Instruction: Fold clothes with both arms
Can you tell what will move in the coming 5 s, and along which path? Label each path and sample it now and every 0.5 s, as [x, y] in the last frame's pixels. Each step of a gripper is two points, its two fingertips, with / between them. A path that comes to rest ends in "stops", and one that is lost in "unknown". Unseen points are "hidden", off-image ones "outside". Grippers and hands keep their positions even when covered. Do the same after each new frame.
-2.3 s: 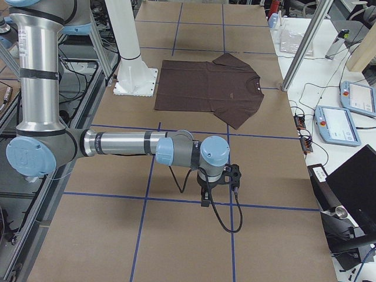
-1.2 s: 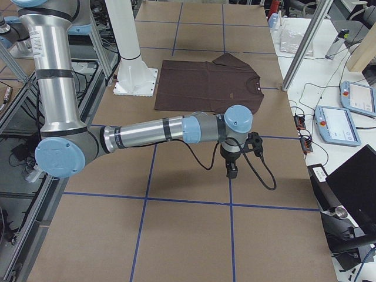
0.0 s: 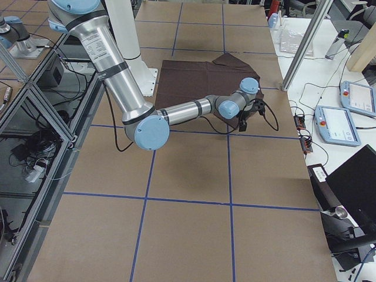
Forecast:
robot's left gripper: outside/[223, 1] outside/[223, 1] outside/[223, 0] outside/[223, 0] outside/[223, 0] outside/[223, 1] outside/[223, 1] outside/[223, 1] outside/[224, 1] [232, 1]/[229, 6] [229, 23]/[229, 27]
robot's right gripper: [238, 118]/[241, 131] [236, 117]/[237, 129] [237, 119]/[238, 131] [235, 121]/[236, 131] [235, 124]/[236, 130] [237, 122]/[237, 123] [239, 111]/[239, 111] [235, 91]/[235, 91] [231, 88]/[232, 90] [232, 85]/[234, 94] [239, 92]/[240, 104]

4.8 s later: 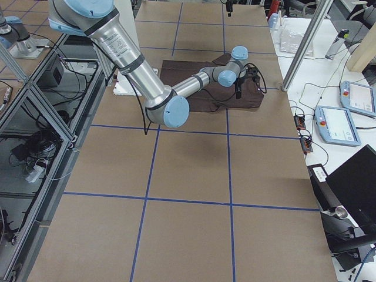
robot's left gripper: [231, 13]/[229, 17] [227, 34]/[228, 39] [229, 45]/[231, 51] [229, 49]/[231, 55] [229, 49]/[230, 55] [228, 50]/[230, 56] [227, 52]/[228, 57] [228, 53]/[228, 56] [227, 53]/[227, 53] [230, 58]/[230, 58] [235, 70]/[235, 70]
robot's right gripper: [236, 87]/[238, 98] [237, 98]/[241, 110] [236, 103]/[240, 115] stops

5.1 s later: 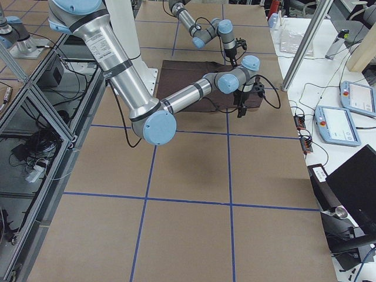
robot's left gripper: [235, 71]/[235, 71] [233, 74]/[233, 74] [231, 69]/[233, 74] [221, 56]/[223, 62] [213, 46]/[213, 51] [211, 45]/[212, 51] [211, 45]/[212, 51] [211, 45]/[212, 51] [211, 45]/[212, 51] [205, 48]/[206, 54] [181, 50]/[184, 55]
robot's right gripper: [235, 105]/[239, 117] [235, 107]/[238, 119] [233, 107]/[236, 119] [217, 106]/[217, 119] [180, 102]/[178, 114] [161, 103]/[159, 114] [157, 103]/[154, 114] [157, 105]/[155, 113] [156, 109]/[156, 109] [157, 106]/[157, 106] [159, 103]/[159, 103]

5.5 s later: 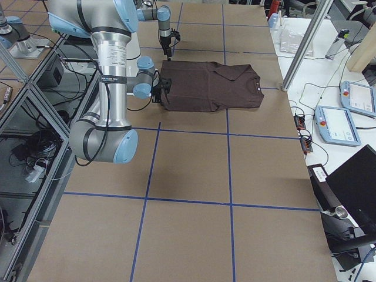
dark brown T-shirt: [209, 86] [209, 86] [208, 86] [208, 86] [207, 85] [203, 86] [201, 86] [205, 87] [209, 88] [214, 88] [219, 87]
robot's left gripper: [166, 56]/[169, 62] [162, 58]/[166, 64] [163, 59]/[166, 64] [164, 61]/[165, 63] [164, 60]/[164, 60] [162, 57]/[162, 57] [159, 51]/[159, 51] [160, 50]/[160, 51] [176, 47]/[176, 48] [197, 48]/[197, 48] [215, 53]/[215, 53]
robot's right gripper: [160, 102]/[160, 102] [161, 102]/[161, 102] [161, 102]/[161, 102] [162, 102]/[162, 102] [162, 101]/[162, 101] [156, 98]/[156, 98] [147, 93]/[147, 94] [157, 91]/[157, 91] [189, 91]/[189, 91] [216, 94]/[216, 94] [233, 98]/[233, 99]

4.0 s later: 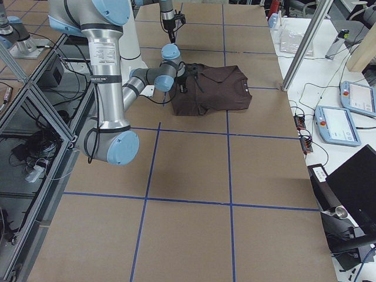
dark brown T-shirt: [209, 88] [214, 88] [219, 87] stops
robot's left gripper: [174, 48]/[174, 48] [195, 48]/[195, 48] [214, 52]/[214, 53] [224, 54]/[224, 54] [228, 57]/[229, 57] [231, 58]/[231, 58] [231, 57]/[232, 58] [231, 51]/[233, 58] [231, 49]/[233, 55] stops
robot's right gripper: [186, 91]/[186, 91] [214, 94]/[214, 94] [232, 98]/[232, 98] [241, 104]/[241, 104] [243, 104]/[243, 105] [243, 104]/[243, 104] [242, 103]/[244, 107] [236, 96]/[240, 107] [214, 104]/[215, 116] [206, 105]/[207, 116] [204, 112]/[204, 115]

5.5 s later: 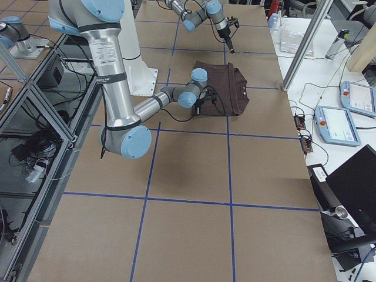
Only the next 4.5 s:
dark brown T-shirt: [219, 89] [203, 97] [188, 105] [188, 105] [188, 105] [188, 104] [191, 101] [201, 91] [208, 89] [215, 87]
robot's left gripper: [231, 47]/[233, 53] [230, 46]/[232, 52] [220, 50]/[222, 56] [194, 63]/[198, 68] [183, 70]/[188, 75] [186, 73]/[188, 75] [195, 70]/[195, 70] [216, 63]/[216, 63] [239, 66]/[239, 66] [247, 70]/[247, 70]
robot's right gripper: [196, 114]/[196, 114] [163, 116]/[163, 116] [150, 103]/[150, 108] [175, 82]/[175, 95] [187, 78]/[186, 91] [188, 78]/[187, 91] [188, 78]/[187, 91] [188, 79]/[187, 92] [189, 80]/[188, 94] [191, 82]/[190, 95]

